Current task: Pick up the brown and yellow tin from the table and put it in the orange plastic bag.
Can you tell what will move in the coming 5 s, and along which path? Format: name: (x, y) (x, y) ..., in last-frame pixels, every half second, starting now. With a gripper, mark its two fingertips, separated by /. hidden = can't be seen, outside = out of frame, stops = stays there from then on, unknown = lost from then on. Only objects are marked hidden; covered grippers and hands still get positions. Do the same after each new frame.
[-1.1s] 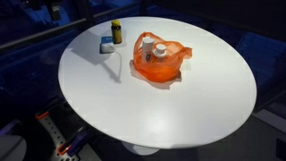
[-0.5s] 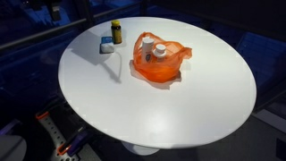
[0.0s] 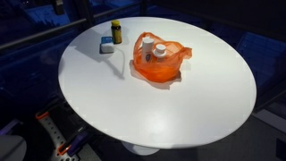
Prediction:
brown bottle with yellow cap: (117, 32) (117, 32) (117, 32) (117, 32) (117, 32) (117, 32) (117, 32) (117, 32) (117, 29) (124, 21) (135, 13)
black robot gripper: (39, 4)/(60, 13) outside outside (97, 2)/(111, 4) (101, 6)/(115, 8) (104, 10)/(119, 13) (108, 15)/(122, 18) (110, 21)/(122, 23) (113, 20)/(121, 21) (120, 11)/(128, 12) (130, 2)/(140, 3)

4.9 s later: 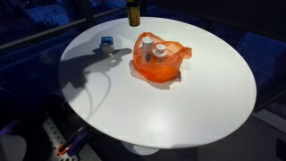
brown bottle with yellow cap: (134, 13) (146, 16) (160, 25) (167, 32) (174, 39) (181, 36) (177, 39) (171, 45) (165, 50) (164, 51) (164, 54)
orange plastic bag: (160, 59) (160, 59) (160, 59) (160, 59) (160, 59) (160, 59) (158, 58) (156, 57) (154, 55) stops
black robot gripper: (128, 2)/(138, 3) (141, 3)/(151, 4) (155, 9)/(165, 12) (163, 16)/(172, 19) (170, 23)/(180, 27) (177, 20)/(187, 23) (174, 25)/(183, 28) (168, 32)/(177, 35) (163, 39)/(171, 42) (161, 40)/(170, 43) (156, 6)/(170, 11)

